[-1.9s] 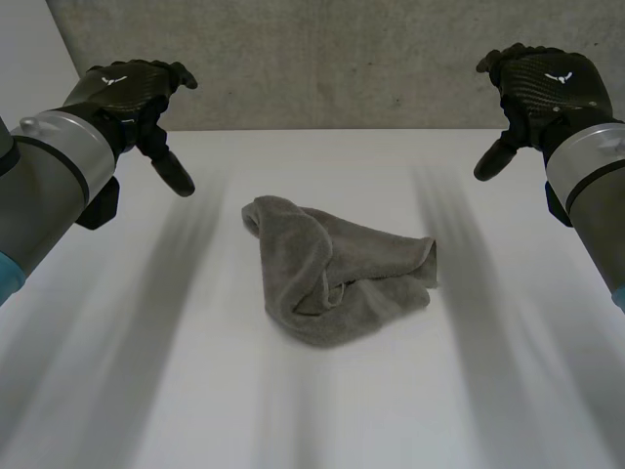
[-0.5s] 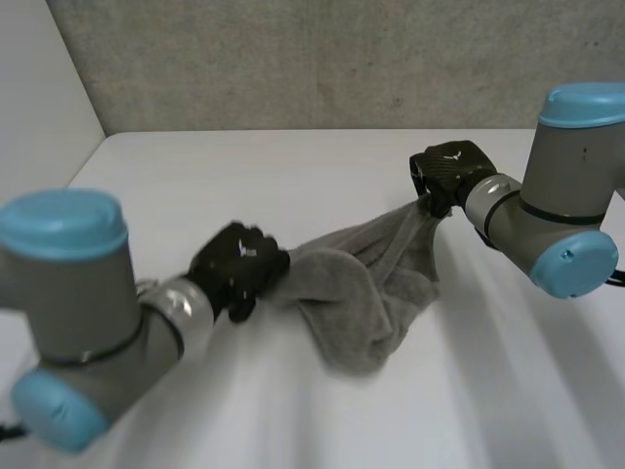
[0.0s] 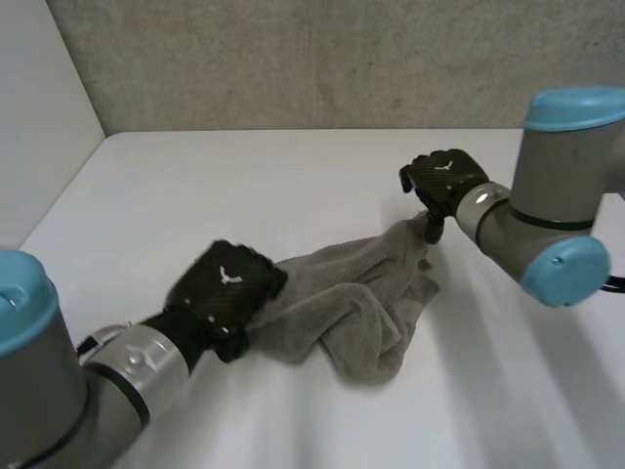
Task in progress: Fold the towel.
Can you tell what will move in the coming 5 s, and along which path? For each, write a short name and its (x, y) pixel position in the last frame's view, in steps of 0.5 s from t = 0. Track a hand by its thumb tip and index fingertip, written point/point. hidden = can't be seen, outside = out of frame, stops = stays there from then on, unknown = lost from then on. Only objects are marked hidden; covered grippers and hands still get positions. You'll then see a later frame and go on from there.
gray towel: (341, 296) (332, 296) (322, 279) (288, 202) (277, 225) (266, 248) (259, 164) (319, 278) (327, 287) (327, 287) (320, 286)
left robot hand: (241, 347)/(279, 290) (218, 371)/(258, 302) (227, 302)/(254, 255) (207, 86)/(219, 64) (181, 142)/(192, 119) (154, 199)/(166, 174) (122, 147)/(135, 109) (203, 295)/(219, 268) (202, 315)/(219, 283) (201, 318)/(216, 287) (198, 323)/(213, 288)
right robot hand: (431, 240)/(406, 190) (410, 337)/(382, 274) (393, 308)/(372, 254) (415, 119)/(398, 103) (381, 179)/(363, 156) (347, 238)/(328, 209) (380, 61)/(361, 34) (406, 307)/(377, 277) (457, 291)/(420, 241) (470, 307)/(446, 276) (482, 273)/(462, 246)

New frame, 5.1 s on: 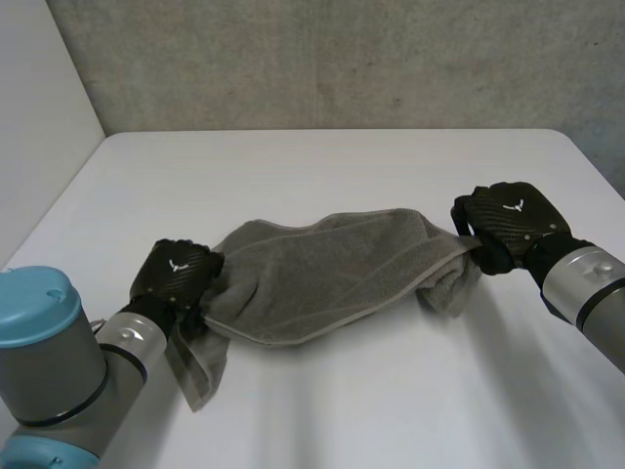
gray towel: (318, 286) (317, 195) (311, 193) (305, 191) (318, 245) (319, 251) (320, 249) (326, 240) (335, 246) (345, 269) (348, 274)
left robot hand: (197, 324)/(212, 288) (119, 166)/(133, 132) (134, 179)/(146, 149) (148, 192)/(158, 166) (186, 280)/(200, 259) (186, 285)/(201, 264) (183, 285)/(199, 263) (172, 284)/(188, 260) (157, 283)/(173, 256) (149, 279)/(167, 248) (166, 259)/(186, 222)
right robot hand: (484, 264)/(465, 236) (580, 132)/(557, 97) (535, 172)/(513, 140) (490, 213)/(469, 182) (478, 302)/(455, 269) (477, 319)/(454, 275) (482, 308)/(463, 272) (516, 282)/(503, 255) (542, 289)/(527, 263) (557, 304)/(532, 280) (564, 277)/(535, 245)

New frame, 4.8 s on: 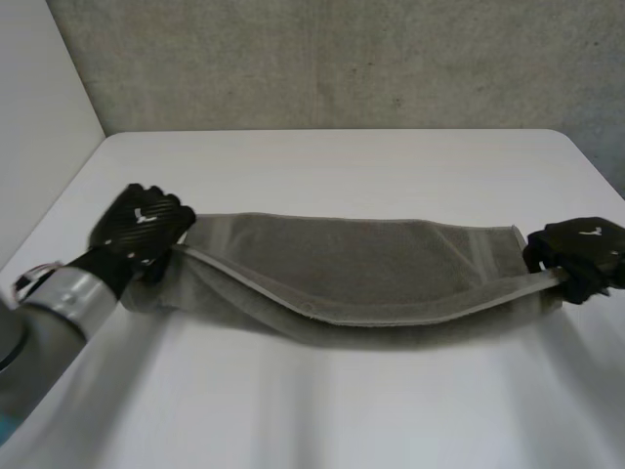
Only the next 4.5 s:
gray towel: (346, 278) (351, 268) (356, 258) (387, 262) (417, 266) (413, 268) (386, 269) (359, 270) (352, 273) (358, 276)
left robot hand: (159, 271)/(178, 242) (176, 242)/(199, 193) (193, 214)/(220, 143) (190, 228)/(214, 146) (187, 242)/(208, 149) (211, 258)/(235, 162) (254, 277)/(286, 182) (297, 295)/(336, 201) (293, 304)/(327, 212) (256, 306)/(278, 216)
right robot hand: (568, 292)/(534, 270) (557, 253)/(537, 207) (545, 214)/(539, 145) outside outside outside outside (437, 320)/(408, 260) (446, 310)/(419, 260) (460, 294)/(436, 260)

